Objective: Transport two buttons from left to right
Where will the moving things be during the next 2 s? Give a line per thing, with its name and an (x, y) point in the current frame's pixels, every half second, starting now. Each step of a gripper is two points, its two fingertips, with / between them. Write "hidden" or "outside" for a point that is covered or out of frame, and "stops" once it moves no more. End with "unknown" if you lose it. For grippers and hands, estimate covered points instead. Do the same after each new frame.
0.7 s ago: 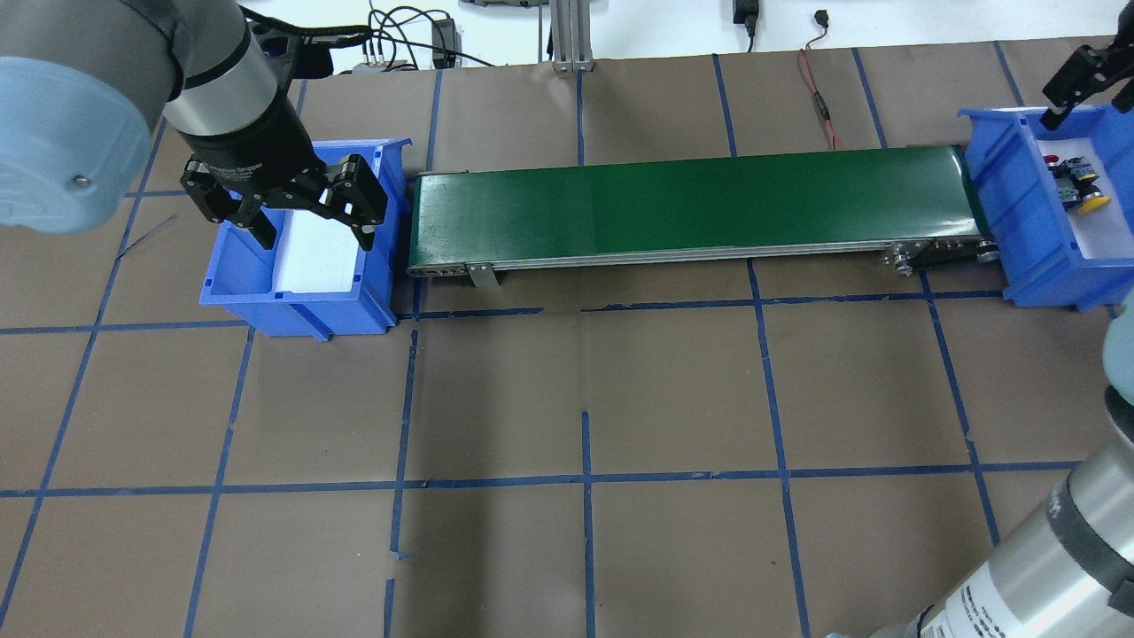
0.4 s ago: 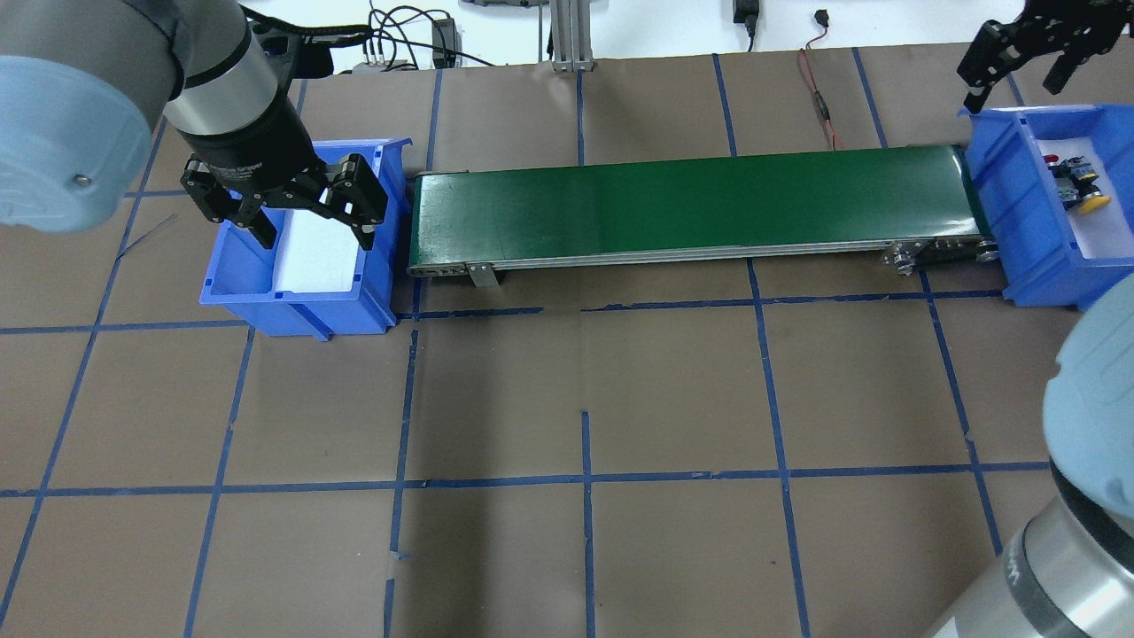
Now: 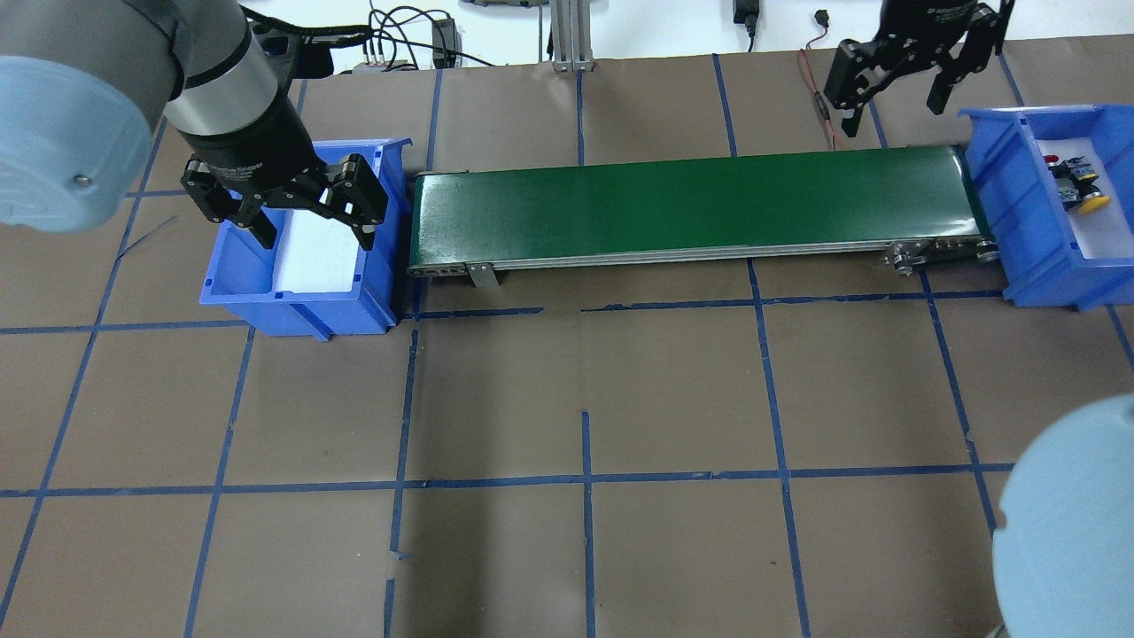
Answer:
robot's right gripper: (853, 131)/(933, 111) (772, 148)/(857, 133) (748, 147)/(836, 136) (734, 153)/(822, 143) (728, 163)/(815, 153)

